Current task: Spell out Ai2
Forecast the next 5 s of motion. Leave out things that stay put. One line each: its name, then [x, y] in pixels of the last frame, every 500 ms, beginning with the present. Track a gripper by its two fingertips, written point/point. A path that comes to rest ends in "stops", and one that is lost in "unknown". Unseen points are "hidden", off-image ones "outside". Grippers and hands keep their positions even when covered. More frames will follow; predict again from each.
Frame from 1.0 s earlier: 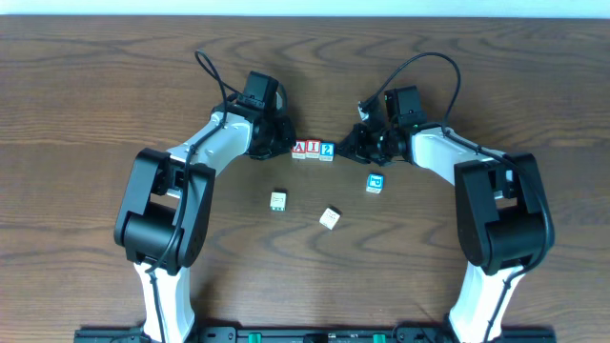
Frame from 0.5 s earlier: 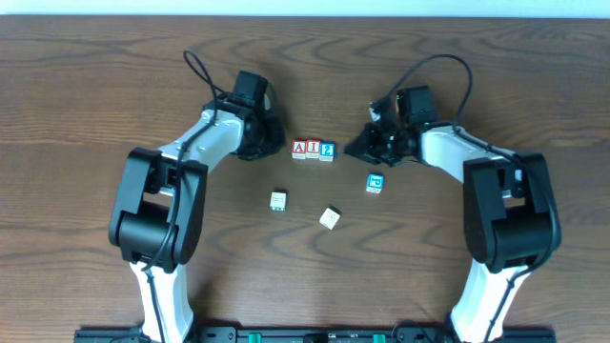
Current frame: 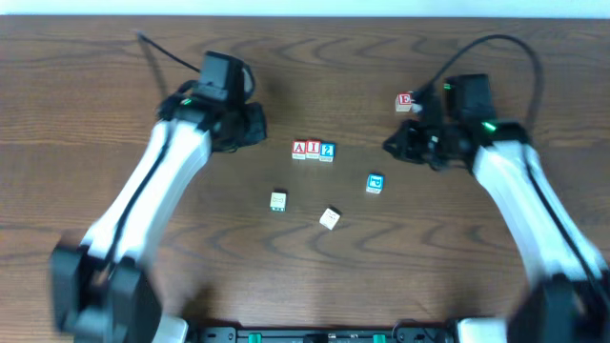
robot's left gripper: [255, 129]/[255, 129] [211, 218]/[213, 218] [177, 232]/[233, 239] [170, 236]/[226, 242] [122, 217]/[174, 203] [133, 229]/[181, 216] [139, 232]/[185, 219] [146, 232]/[191, 222] stops
robot's right gripper: [387, 145]/[387, 145] [442, 254]/[445, 253] [426, 307]/[478, 286] [426, 310]/[477, 289] [426, 310]/[477, 290] [426, 310]/[477, 290] [425, 310]/[477, 290] [425, 310]/[477, 290] [425, 310]/[477, 290] [451, 273]/[513, 259] [431, 246]/[488, 230]

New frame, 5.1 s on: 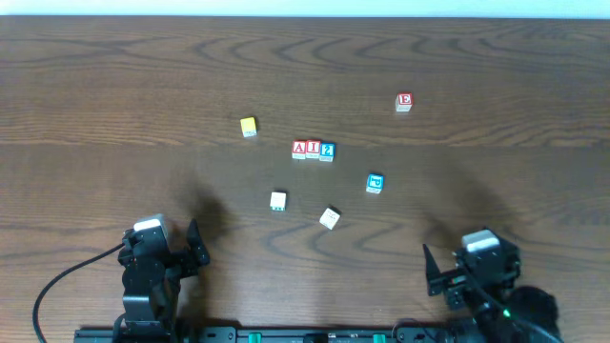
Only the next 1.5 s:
robot's right gripper: [426, 246]/[480, 229] [414, 256]/[462, 239] stops

